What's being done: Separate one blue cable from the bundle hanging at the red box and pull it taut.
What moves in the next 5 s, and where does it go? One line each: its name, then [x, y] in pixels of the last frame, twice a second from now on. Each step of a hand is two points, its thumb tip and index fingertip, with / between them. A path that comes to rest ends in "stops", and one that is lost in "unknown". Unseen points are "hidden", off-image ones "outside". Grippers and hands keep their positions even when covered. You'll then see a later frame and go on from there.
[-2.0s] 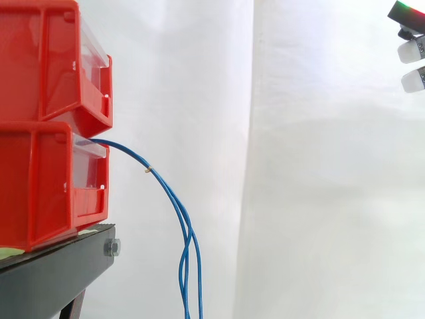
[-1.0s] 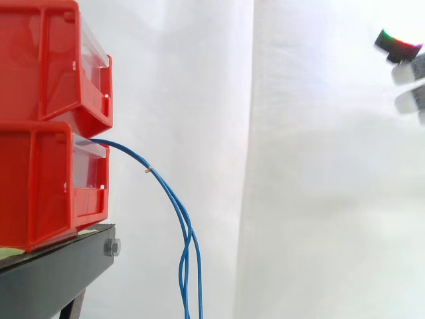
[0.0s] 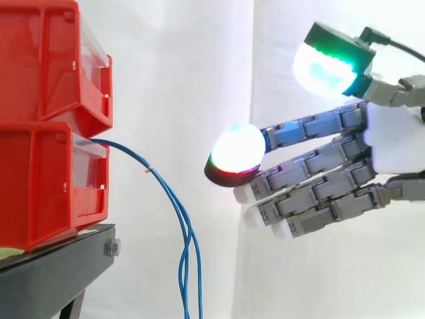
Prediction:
blue cable: [177, 202] [177, 202] [177, 202] [177, 202] [177, 202] [177, 202] [177, 202] [177, 202] [183, 200] [190, 197] [197, 195]
blue cable: [179, 201] [179, 201] [179, 201] [179, 201] [179, 201] [179, 201] [179, 201] [179, 201] [185, 200] [191, 197] [198, 195]
blue cable: [174, 203] [174, 203] [174, 203] [174, 203] [174, 203] [174, 203] [174, 203] [174, 203] [181, 201] [187, 200] [194, 197]
small yellow tape tie: [149, 169] [149, 169] [149, 169] [149, 169] [149, 169] [149, 169] [149, 169] [149, 169] [150, 167] [152, 164] [154, 162]
five-fingered robot hand: [311, 77]/[227, 150] [278, 140]/[197, 205] [260, 155]/[174, 222] [243, 171]/[151, 238] [225, 187]/[127, 254] [214, 187]/[126, 246] [216, 181]/[129, 245] [213, 163]/[134, 225] [208, 176]/[139, 220] [204, 183]/[145, 217] [203, 172]/[150, 217]

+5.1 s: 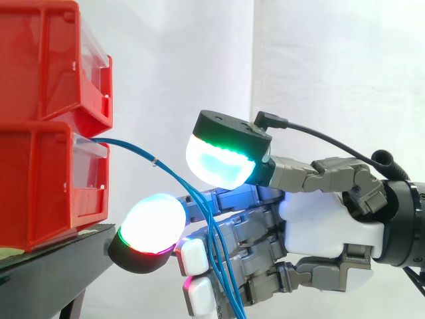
blue cable: [199, 194] [228, 184] [233, 182] [236, 181] [236, 180] [240, 181] [241, 179] [243, 178] [244, 177] stops
blue cable: [200, 194] [226, 185] [232, 183] [235, 181] [235, 181] [238, 181] [240, 180] [241, 179] [242, 177] stops
blue cable: [195, 197] [224, 186] [230, 184] [233, 183] [233, 182] [236, 181] [237, 180] [238, 179] [240, 178] stops
small yellow tape tie: [155, 161] [164, 147] [168, 146] [172, 147] [175, 148] [177, 148] [178, 146] [179, 144] [179, 142] stops
five-fingered robot hand: [203, 169]/[151, 217] [218, 140]/[169, 175] [217, 142]/[170, 173] [216, 143]/[172, 175] [218, 147]/[177, 174] [219, 158]/[180, 169] [216, 154]/[181, 166] [214, 151]/[181, 163] [211, 148]/[182, 160] [209, 146]/[182, 158] [207, 144]/[183, 156]

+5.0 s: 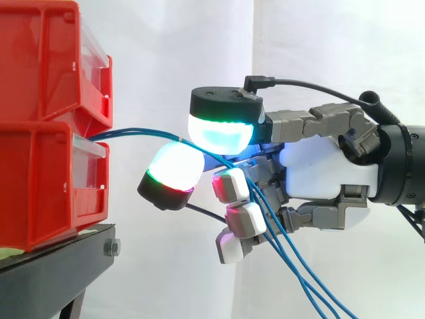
blue cable: [246, 175] [245, 173] [245, 170] [245, 167] [246, 164] [245, 164] [244, 166] [248, 162] [249, 156] stops
blue cable: [241, 175] [241, 173] [242, 171] [242, 168] [243, 167] [243, 166] [242, 167] [242, 164] [243, 157] [236, 156] [238, 158]
blue cable: [238, 175] [238, 173] [239, 171] [239, 169] [241, 167] [241, 167] [238, 167] [239, 164] [239, 156] [232, 155] [232, 156]
small yellow tape tie: [180, 140] [184, 138] [189, 137] [193, 135] [195, 134] [195, 134] [195, 134] [197, 133] [201, 129] [203, 129] [205, 130]
five-fingered robot hand: [207, 144]/[183, 156] [210, 142]/[188, 154] [213, 140]/[193, 151] [218, 140]/[198, 149] [226, 142]/[199, 148] [222, 127]/[199, 148] [224, 142]/[199, 148] [230, 145]/[200, 147] [225, 135]/[205, 141] [227, 140]/[205, 141] [229, 141]/[206, 142]

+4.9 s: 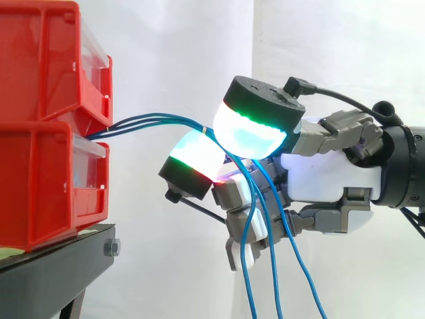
blue cable: [250, 156] [250, 156] [242, 154] [247, 154] [251, 154] [253, 153] [252, 153] [252, 154] [255, 159] [257, 169] [259, 170]
blue cable: [236, 158] [244, 159] [235, 158] [231, 163] [227, 168] [188, 186] [158, 199] stops
blue cable: [231, 156] [238, 157] [232, 156] [225, 161] [217, 167] [181, 187] [154, 201] stops
small yellow tape tie: [205, 130] [205, 131] [207, 134] [209, 146] [211, 157] [185, 183] [163, 201] [167, 204] [165, 206] [168, 210] [167, 210]
five-fingered robot hand: [231, 144]/[206, 142] [222, 126]/[207, 143] [225, 140]/[209, 146] [230, 138]/[211, 145] [234, 137]/[213, 144] [227, 125]/[214, 144] [219, 123]/[215, 145] [218, 128]/[216, 146] [219, 132]/[217, 149] [223, 146]/[221, 163] [225, 148]/[222, 165]

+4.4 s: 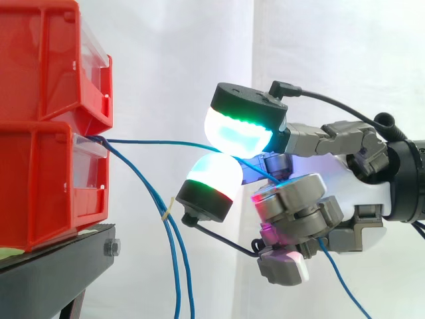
blue cable: [256, 169] [259, 170] [261, 171] [260, 171] [247, 167] [246, 169] [247, 174] stops
blue cable: [161, 201] [160, 201] [159, 202] [159, 202] [162, 201] [164, 201] [172, 200] [173, 200] [172, 200] [173, 200] [176, 200]
small yellow tape tie: [168, 209] [167, 210] [166, 211] [165, 212] [167, 214] [168, 215] [173, 217] [173, 218] [173, 218] [174, 218] [179, 220]
five-fingered robot hand: [223, 146]/[221, 163] [224, 148]/[222, 164] [225, 149]/[222, 166] [226, 149]/[222, 168] [223, 143]/[221, 169] [224, 134]/[218, 170] [217, 151]/[216, 170] [215, 154]/[215, 170] [218, 157]/[214, 170] [218, 143]/[214, 170] [215, 153]/[211, 173]

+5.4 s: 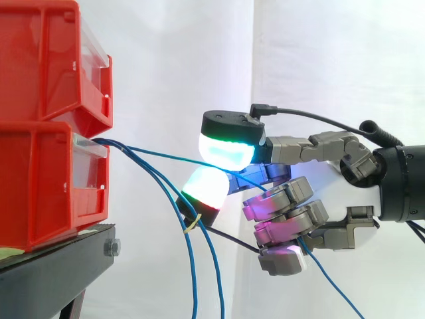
blue cable: [246, 179] [245, 178] [245, 178] [245, 181] [245, 178] [244, 180] [243, 183] [241, 188] [251, 190] [276, 168] [279, 167]
blue cable: [183, 198] [180, 198] [177, 199] [172, 201] [170, 201] [169, 202] [168, 203] [168, 204] [176, 203] [192, 197] [192, 197]
blue cable: [171, 200] [168, 201] [164, 201] [159, 202] [156, 203] [154, 204] [152, 205] [152, 206] [161, 205] [173, 201] [171, 201]
small yellow tape tie: [193, 225] [189, 224] [184, 225] [178, 229] [174, 229] [172, 232] [171, 234] [171, 238] [185, 250] [201, 252] [203, 260]
five-fingered robot hand: [218, 161]/[212, 174] [218, 160]/[212, 174] [219, 162]/[213, 176] [221, 167]/[217, 181] [222, 165]/[221, 179] [225, 168]/[224, 182] [227, 172]/[226, 185] [229, 178]/[228, 191] [250, 183]/[251, 195] [284, 163]/[283, 176] [289, 162]/[288, 176]

